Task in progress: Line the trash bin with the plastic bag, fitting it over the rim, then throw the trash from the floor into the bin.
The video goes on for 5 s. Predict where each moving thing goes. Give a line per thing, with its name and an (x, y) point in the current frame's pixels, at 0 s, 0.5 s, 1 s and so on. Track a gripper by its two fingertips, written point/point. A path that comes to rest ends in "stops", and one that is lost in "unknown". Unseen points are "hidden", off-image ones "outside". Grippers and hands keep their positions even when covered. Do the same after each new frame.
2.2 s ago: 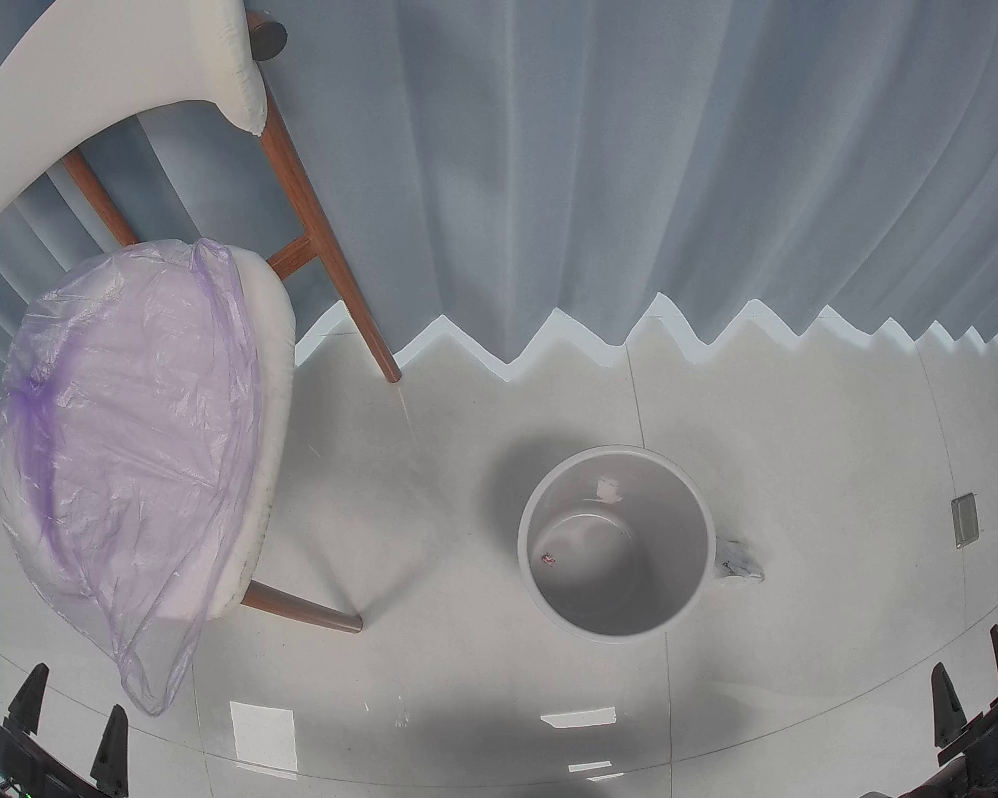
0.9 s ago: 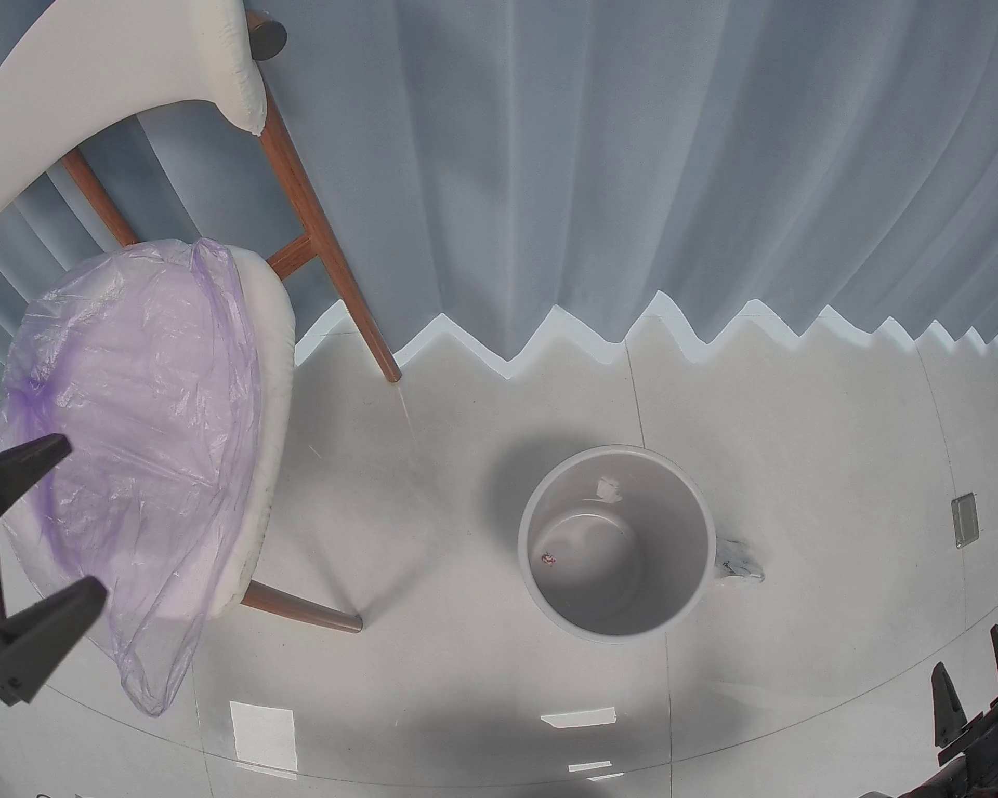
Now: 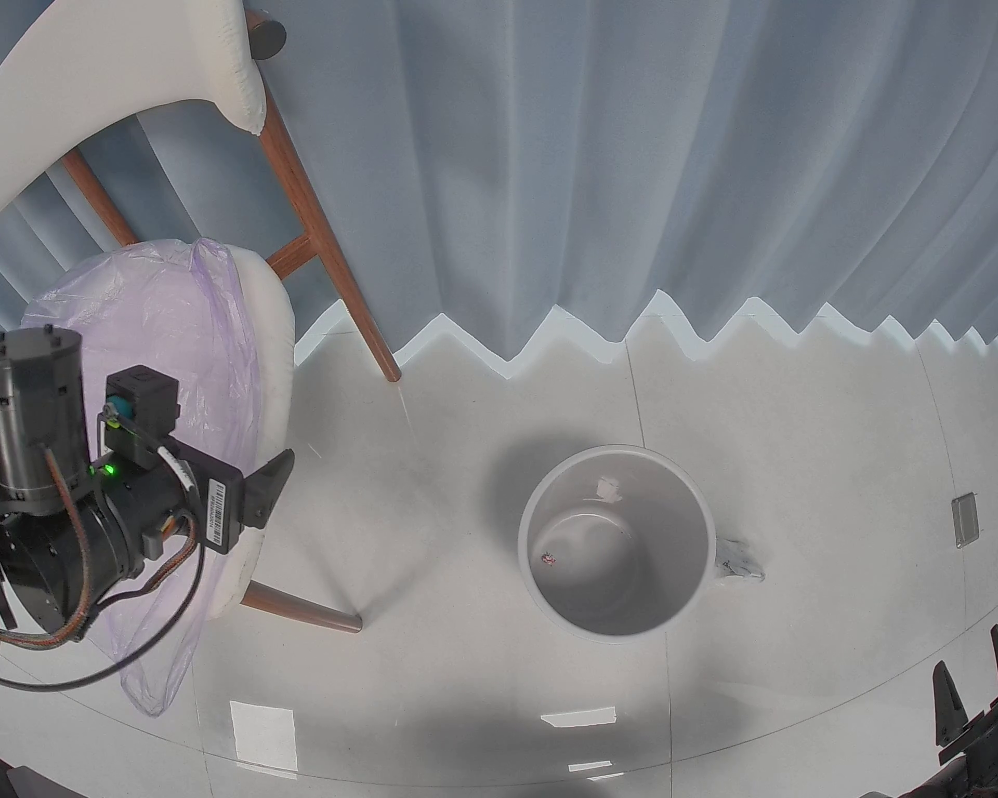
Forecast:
purple plastic bag: (136, 444) (136, 444) (135, 443) (131, 440) (145, 440) (168, 410) (249, 385) (487, 436) (627, 496) (643, 527) (626, 534)
robot's left gripper: (181, 412)/(286, 457) (193, 414)/(295, 457) (225, 417)/(263, 432) (231, 400)/(236, 401) (212, 409)/(217, 410) (188, 354)/(186, 350) (151, 231)/(130, 209) (674, 265)/(681, 248) (786, 380)/(793, 374) (716, 387)/(720, 383) (672, 441)/(675, 439)

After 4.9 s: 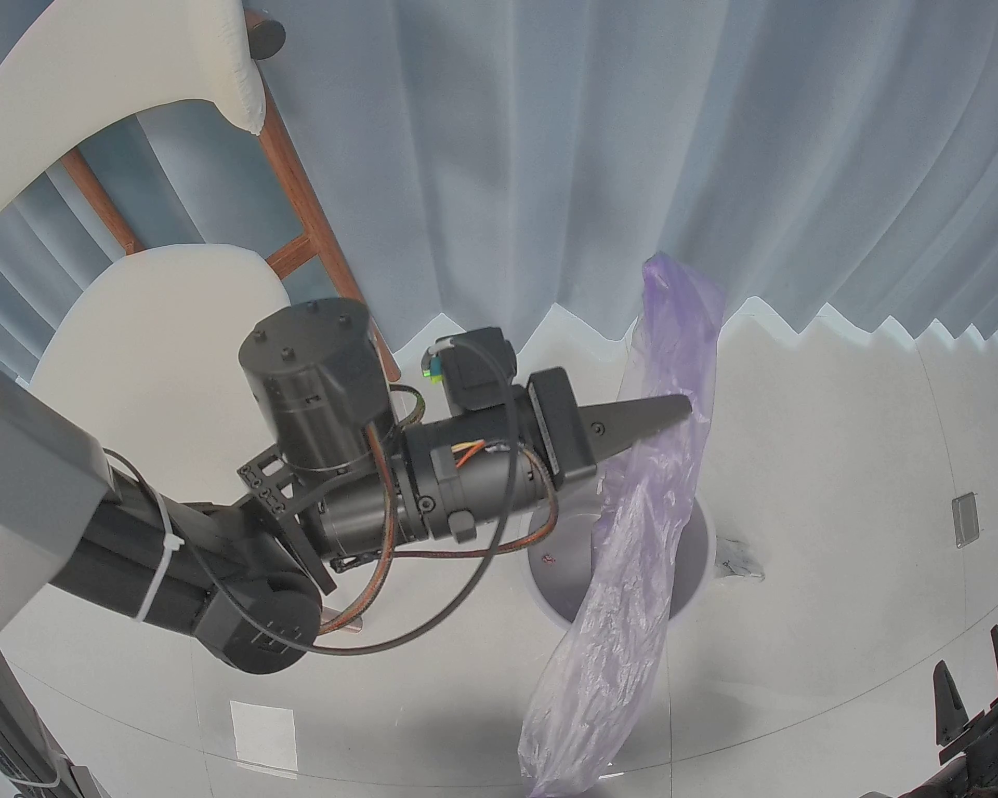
purple plastic bag: (628, 528) (616, 558) (593, 546) (555, 545) (547, 548) (547, 553) (550, 561) (541, 575) (528, 591) (529, 583) (541, 557)
robot's left gripper: (681, 407)/(684, 405) (616, 541)/(619, 541) (610, 486)/(613, 485) (571, 493)/(575, 492) (543, 505)/(547, 505) (545, 533)/(550, 533) (548, 569)/(552, 570) (539, 584)/(544, 585) (533, 556)/(537, 557) (542, 482)/(547, 482) (553, 401)/(557, 401)
robot's right gripper: (941, 666)/(993, 633) (941, 666)/(993, 633) (941, 666)/(993, 633) (949, 658)/outside (963, 544)/(997, 535) (822, 471)/(873, 480) (696, 428)/(699, 428) (599, 365)/(603, 364) (554, 529)/(557, 526) (586, 535)/(589, 533) (699, 599)/(703, 598)

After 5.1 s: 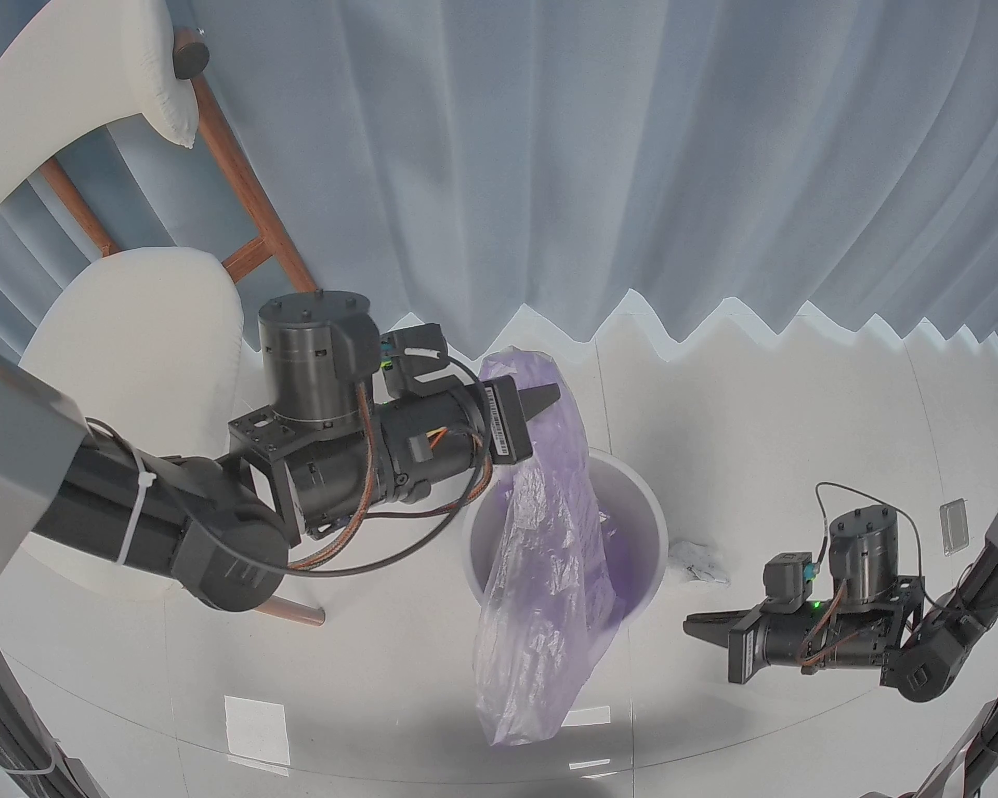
purple plastic bag: (544, 552) (551, 545) (553, 544) (555, 539) (554, 528) (554, 521) (553, 523) (552, 533) (553, 541) (553, 550) (556, 552)
robot's left gripper: (551, 392)/(555, 391) (560, 391)/(564, 390) (556, 393)/(560, 392) (552, 370)/(556, 369) (547, 365)/(551, 364) (553, 407)/(557, 406) (548, 434)/(552, 434) (528, 491)/(532, 491) (530, 566)/(535, 567) (550, 560)/(554, 563) (566, 517)/(571, 516)
robot's right gripper: (689, 628)/(692, 625) (586, 669)/(589, 666) (616, 525)/(620, 525) (625, 649)/(628, 647) (513, 703)/(516, 701) (541, 557)/(545, 556) (555, 672)/(559, 670) (674, 676)/(677, 674) (700, 521)/(703, 521) (711, 502)/(715, 503) (678, 609)/(682, 608)

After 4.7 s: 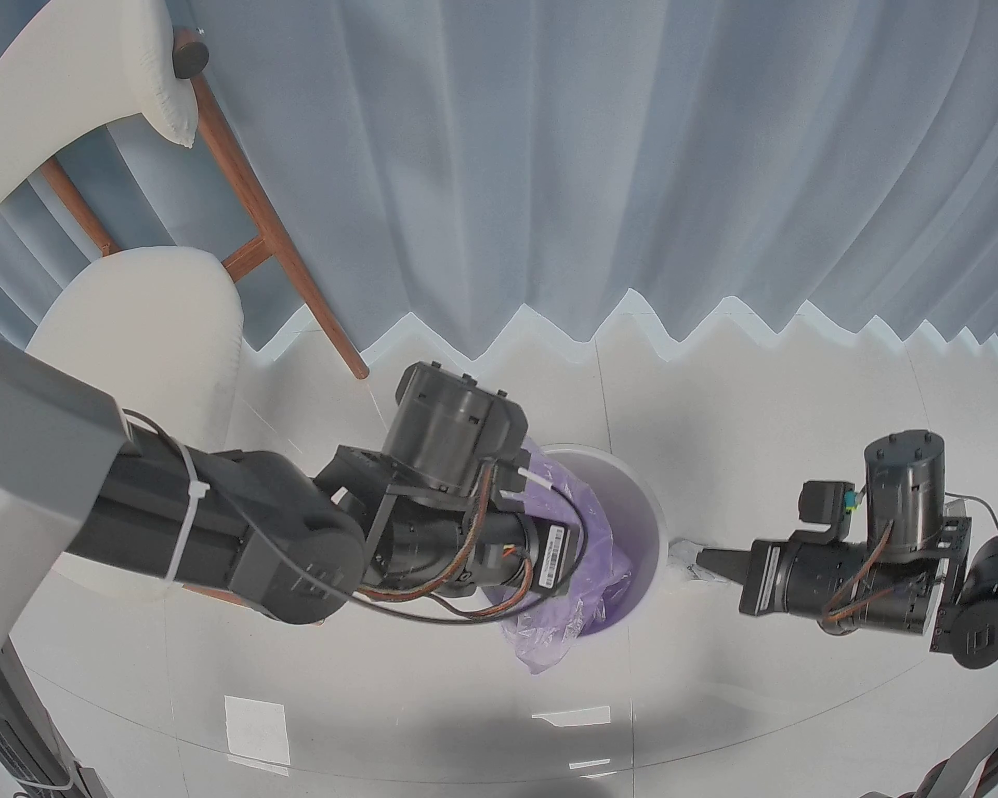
purple plastic bag: (554, 553) (557, 552) (561, 551) (559, 548) (563, 543) (571, 536) (573, 527) (574, 522) (580, 519) (589, 513) (596, 513)
robot's left gripper: (562, 542)/(566, 543) (572, 493)/(577, 491) (594, 472)/(598, 469) (578, 466)/(583, 463) (560, 471)/(565, 468) (524, 481)/(613, 421) (429, 531)/(529, 501) (450, 516)/(530, 462) (499, 480)/(566, 412) (528, 473)/(586, 401) (565, 445)/(570, 438)
robot's right gripper: (702, 563)/(706, 562) (654, 602)/(666, 597) (536, 587)/(618, 563) (554, 564)/(569, 561) (625, 571)/(629, 570) (660, 567)/(664, 567) (660, 563)/(664, 563) (658, 551)/(662, 551) (660, 551)/(664, 551) (665, 557)/(669, 557) (666, 558)/(670, 557)

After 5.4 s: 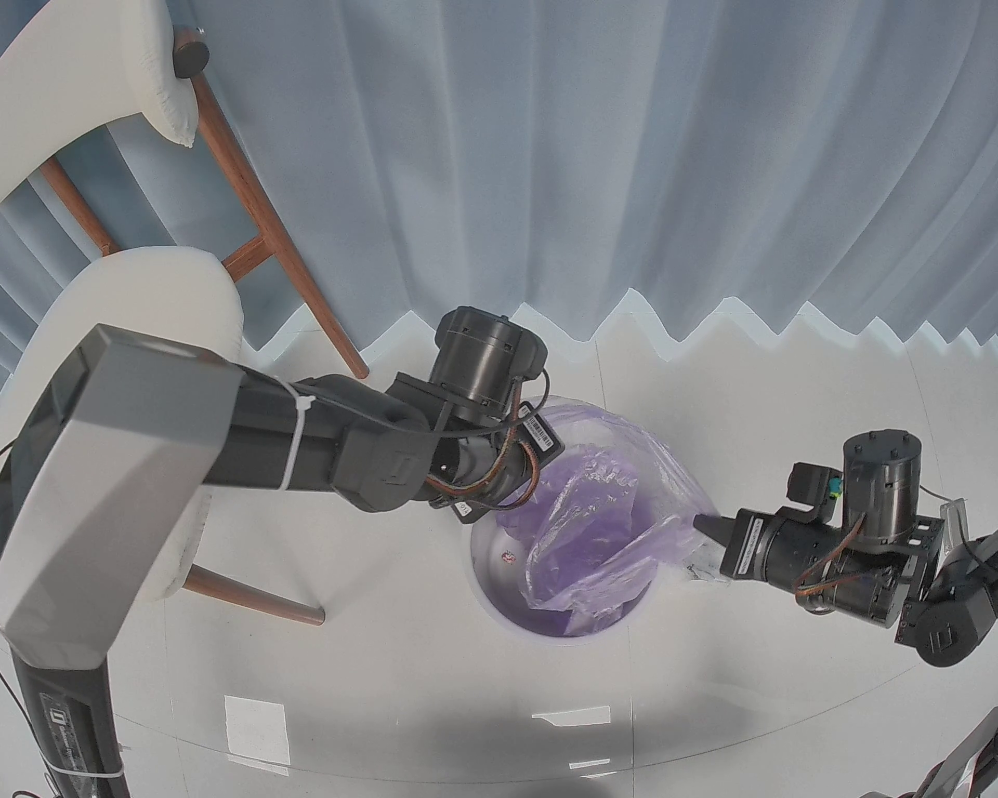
purple plastic bag: (600, 513) (599, 511) (586, 510) (582, 503) (585, 494) (588, 488) (585, 512) (569, 567) (544, 611) (555, 590) (565, 573)
robot's left gripper: (527, 469)/(531, 466) (509, 539)/(514, 537) (454, 564)/(459, 563) (457, 519)/(461, 519) (447, 480)/(451, 479) (454, 480)/(458, 479) (443, 526)/(447, 525) (408, 592)/(412, 593) (386, 623)/(390, 624) (403, 565)/(406, 566) (414, 548)/(431, 554)
robot's right gripper: (702, 522)/(705, 522) (714, 502)/(717, 503) (723, 451)/(726, 452) (693, 434)/(716, 442) (674, 404)/(725, 424) (667, 456)/(725, 478) (676, 532)/(680, 533) (687, 636)/(690, 635) (681, 646)/(685, 645) (694, 598)/(698, 598) (686, 566)/(712, 567)

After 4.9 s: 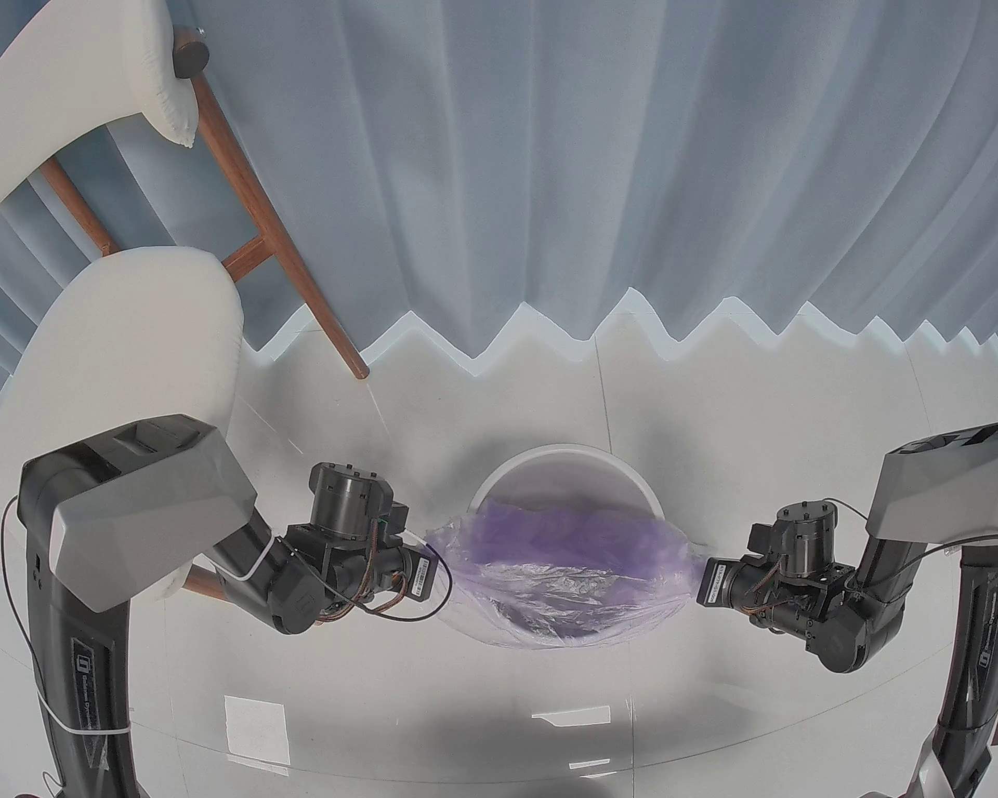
purple plastic bag: (564, 574) (568, 570) (566, 554) (565, 536) (565, 529) (563, 538) stops
robot's left gripper: (421, 550)/(426, 552) (380, 511)/(451, 533) (380, 469)/(453, 485) (387, 436)/(459, 445) (390, 441)/(459, 440) (385, 473)/(452, 474) (395, 487)/(462, 489) (384, 505)/(452, 509) (371, 472)/(442, 465) (286, 477)/(362, 450) (159, 518)/(215, 481)
robot's right gripper: (694, 568)/(702, 569) (683, 570)/(742, 563) (677, 511)/(735, 509) (684, 439)/(740, 447) (681, 438)/(735, 447) (675, 468)/(728, 476) (670, 483)/(723, 489) (667, 498)/(721, 504) (674, 480)/(726, 490) (692, 471)/(740, 488) (644, 534)/(703, 531)

